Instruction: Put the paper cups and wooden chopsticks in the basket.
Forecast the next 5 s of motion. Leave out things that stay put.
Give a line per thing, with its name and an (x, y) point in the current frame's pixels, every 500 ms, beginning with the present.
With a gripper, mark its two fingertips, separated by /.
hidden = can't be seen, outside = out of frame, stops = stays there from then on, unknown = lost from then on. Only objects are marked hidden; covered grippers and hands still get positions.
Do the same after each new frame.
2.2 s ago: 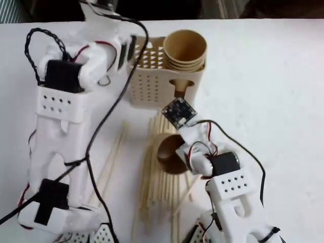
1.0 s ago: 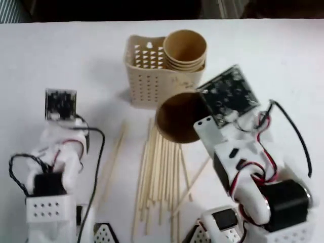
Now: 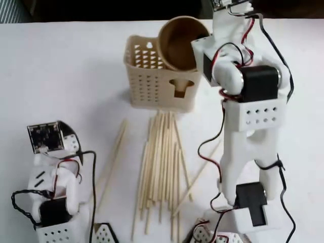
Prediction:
brown paper cup: (184, 45) (185, 45) (183, 41) (181, 38) (180, 34) (185, 48) stops
right gripper: (199, 41)/(209, 38) (200, 39)/(210, 37) (200, 35)/(209, 32) (197, 34)/(207, 31) (195, 32)/(206, 29) (192, 63)/(209, 58) (185, 119)/(201, 113) (176, 154)/(191, 148) (174, 165)/(188, 159) (173, 167)/(187, 161) (174, 168)/(185, 162)

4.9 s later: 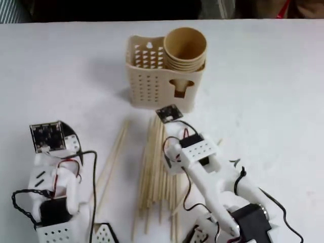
wooden chopstick: (178, 196) (180, 196) (181, 196) (182, 196) (182, 196) (182, 196) (183, 194) (184, 191) (184, 191) (185, 191) (186, 189)
wooden chopstick: (197, 178) (198, 178) (202, 181) stops
right gripper: (174, 168)/(185, 162) (174, 168)/(183, 164) (175, 166)/(184, 162) (174, 164)/(186, 159) (174, 164)/(186, 159) (175, 164)/(185, 159) (175, 162)/(183, 159) (176, 160)/(186, 155) (175, 158)/(187, 154) (175, 157)/(187, 152) (176, 156)/(186, 152)

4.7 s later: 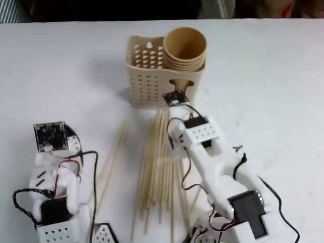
wooden chopstick: (185, 190) (187, 188) (186, 187) (187, 187) (186, 187) (186, 181) (173, 130) (159, 56) (151, 48) (146, 65) (141, 70)
right gripper: (175, 156)/(187, 152) (177, 155)/(186, 152) (175, 157)/(184, 154) (176, 156)/(183, 154) (177, 155)/(182, 153) (177, 149)/(183, 146) (166, 107)/(173, 105) (155, 42)/(165, 41) (156, 17)/(174, 15) (168, 56)/(185, 51) (184, 119)/(194, 113)

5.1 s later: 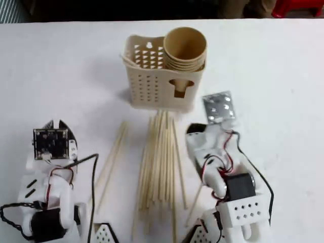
wooden chopstick: (107, 162) (107, 162) (107, 162) (107, 162) (106, 159) (103, 149) (95, 114) (107, 73) (133, 28) (145, 31) (143, 46)
wooden chopstick: (112, 167) (112, 167) (112, 167) (112, 167) (107, 162) (103, 152) (95, 118) (107, 77) (134, 30) (146, 33) (152, 59)
left gripper: (53, 120)/(60, 120) (60, 120)/(68, 121) (94, 148)/(110, 151) (104, 151)/(120, 157) (110, 151)/(116, 155) (107, 145)/(112, 149) (100, 106)/(106, 109) (112, 58)/(117, 59) (136, 4)/(141, 3) (145, 10)/(153, 9) (131, 45)/(146, 44)
right gripper: (188, 131)/(195, 125) (200, 128)/(207, 123) (201, 128)/(208, 123) (201, 129)/(208, 124) (202, 129)/(209, 124) (202, 129)/(209, 124) (202, 129)/(209, 124) (202, 129)/(209, 124) (202, 129)/(209, 124) (202, 129)/(209, 124) (198, 129)/(205, 124)

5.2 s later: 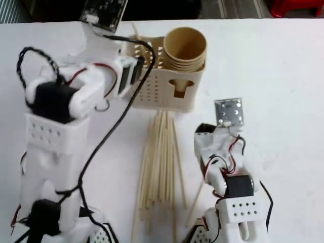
wooden chopstick: (179, 164) (179, 164) (179, 164) (179, 164) (175, 162) (185, 152) (196, 141) (202, 135) stops
wooden chopstick: (151, 162) (151, 162) (151, 162) (151, 162) (151, 162) (151, 162) (151, 162) (151, 162) (145, 159) (137, 152) (136, 144)
wooden chopstick: (146, 163) (146, 163) (146, 163) (146, 163) (146, 163) (146, 163) (146, 163) (146, 163) (140, 162) (129, 160) (126, 161)
wooden chopstick: (139, 191) (139, 191) (139, 191) (139, 191) (139, 191) (139, 191) (139, 191) (139, 191) (131, 188) (119, 180) (116, 175)
left gripper: (125, 59)/(143, 58) (110, 74)/(128, 73) (95, 89)/(113, 88) (94, 100)/(115, 102) (94, 101)/(115, 103) (108, 113)/(128, 117) (122, 125)/(142, 130) (134, 138)/(152, 144) (140, 145)/(152, 151) (140, 141)/(146, 144) (140, 134)/(145, 137)
right gripper: (197, 129)/(203, 124) (185, 144)/(195, 138) (174, 158)/(187, 153) (167, 164)/(181, 157) (168, 163)/(176, 158) (181, 155)/(188, 151) (194, 146)/(201, 144) (202, 141)/(208, 140) stops

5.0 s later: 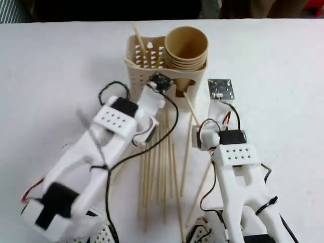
wooden chopstick: (202, 135) (202, 135) (202, 135) (202, 135) (202, 135) (204, 139) (209, 129) (215, 110) (176, 43) (154, 21) (150, 28)
wooden chopstick: (136, 144) (136, 110) (139, 48) (142, 24) (149, 36) (152, 59) (152, 69) (152, 69) (152, 69) hidden hidden
wooden chopstick: (116, 175) (93, 162) (90, 163) stops
left gripper: (140, 134)/(145, 137) (137, 104)/(142, 107) (139, 33)/(145, 36) (142, 2)/(149, 5) (136, 19)/(150, 20) (113, 47)/(133, 51) (100, 82)/(121, 86) (98, 120)/(119, 124) (84, 124)/(104, 125) stops
right gripper: (202, 141)/(208, 140) (202, 141)/(208, 140) (202, 141)/(208, 140) (202, 141)/(208, 139) (202, 140)/(208, 139) (203, 140)/(208, 138) (206, 127)/(212, 126) (210, 106)/(218, 106) (171, 50)/(180, 48) (149, 6)/(160, 7) (145, 15)/(158, 10)

